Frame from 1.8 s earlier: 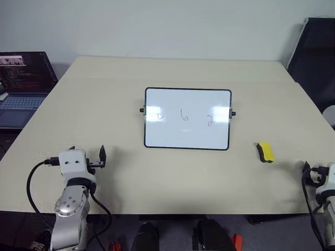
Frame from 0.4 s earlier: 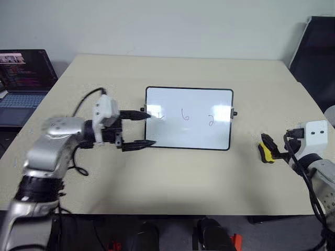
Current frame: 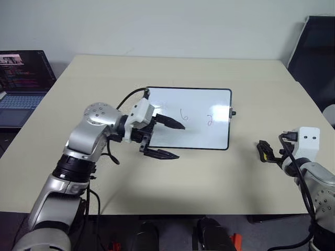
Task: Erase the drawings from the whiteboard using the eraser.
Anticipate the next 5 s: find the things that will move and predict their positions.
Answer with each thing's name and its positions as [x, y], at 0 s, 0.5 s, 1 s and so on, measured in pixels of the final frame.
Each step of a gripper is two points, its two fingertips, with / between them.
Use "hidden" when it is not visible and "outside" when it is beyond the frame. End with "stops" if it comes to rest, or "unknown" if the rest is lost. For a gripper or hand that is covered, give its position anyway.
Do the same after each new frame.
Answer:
yellow and black eraser: [265, 152] [265, 152] [265, 152] [251, 140] [231, 125] [212, 118] [211, 125] [214, 121] stops
left gripper: [185, 129]/[180, 157] [194, 126]/[188, 155] [192, 124]/[188, 153] [183, 124]/[183, 151] [174, 126]/[178, 151] [168, 129]/[173, 152] [168, 132]/[173, 156] [170, 135]/[175, 159] [170, 136]/[174, 160] [170, 134]/[175, 158] [170, 132]/[175, 156]
right gripper: [260, 140]/[285, 138] [255, 146]/[278, 143] [258, 144]/[271, 143] [242, 135]/[255, 134] [221, 123]/[234, 121] [205, 119]/[215, 114] [205, 127]/[214, 121] [208, 123]/[217, 116] [209, 124]/[218, 117] [208, 124]/[217, 118] [206, 124]/[216, 119]

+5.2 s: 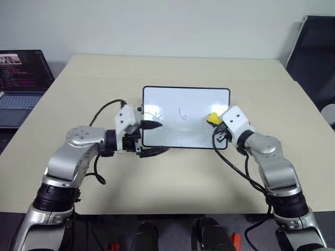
yellow and black eraser: [216, 121] [213, 136] [203, 139] [191, 125] [182, 114] [187, 120] [191, 120] [195, 118] [198, 119] [200, 120] [198, 133]
left gripper: [163, 124]/[170, 148] [143, 127]/[157, 145] [140, 127]/[153, 144] [142, 127]/[155, 146] [145, 129]/[157, 149] [147, 127]/[158, 148] [146, 126]/[157, 147] [145, 126]/[156, 146] [145, 125]/[156, 144] [144, 123]/[156, 142] [129, 126]/[143, 143]
right gripper: [207, 121]/[219, 117] [200, 132]/[215, 130] [191, 138]/[204, 133] [181, 126]/[193, 120] [176, 117]/[184, 109] [182, 124]/[189, 116] [186, 123]/[193, 115] [189, 121]/[197, 113] [190, 121]/[199, 114] [191, 121]/[202, 115] [187, 132]/[200, 128]

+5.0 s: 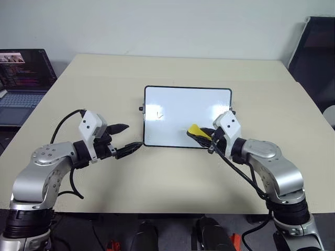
yellow and black eraser: [198, 133] [191, 129] [162, 106] [164, 110] [159, 128] [160, 117] [161, 111] [167, 119] [196, 129] [258, 142] [261, 144]
left gripper: [129, 126]/[143, 143] [124, 127]/[139, 144] [130, 128]/[143, 146] [128, 132]/[141, 150] [131, 132]/[142, 150] [131, 132]/[143, 150] [133, 131]/[144, 149] [136, 127]/[147, 146] [153, 123]/[162, 143] [188, 121]/[191, 146] [189, 120]/[192, 144]
right gripper: [187, 132]/[200, 128] [180, 131]/[192, 124] [157, 109]/[164, 101] [160, 115]/[165, 106] [155, 132]/[159, 123] [155, 121]/[161, 111] [157, 115]/[163, 105] [163, 123]/[169, 114] [191, 130]/[199, 123] [249, 136]/[263, 135] [252, 136]/[269, 135]

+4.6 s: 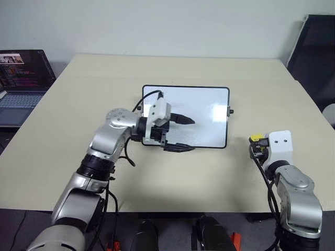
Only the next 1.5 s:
yellow and black eraser: [259, 144] [261, 144] [264, 144] [265, 144]
left gripper: [195, 122]/[195, 148] [187, 119]/[191, 143] [180, 116]/[187, 137] [163, 112]/[175, 131]
right gripper: [250, 138]/[264, 137] [252, 135]/[270, 134] [255, 133]/[276, 132] [251, 131]/[278, 130]

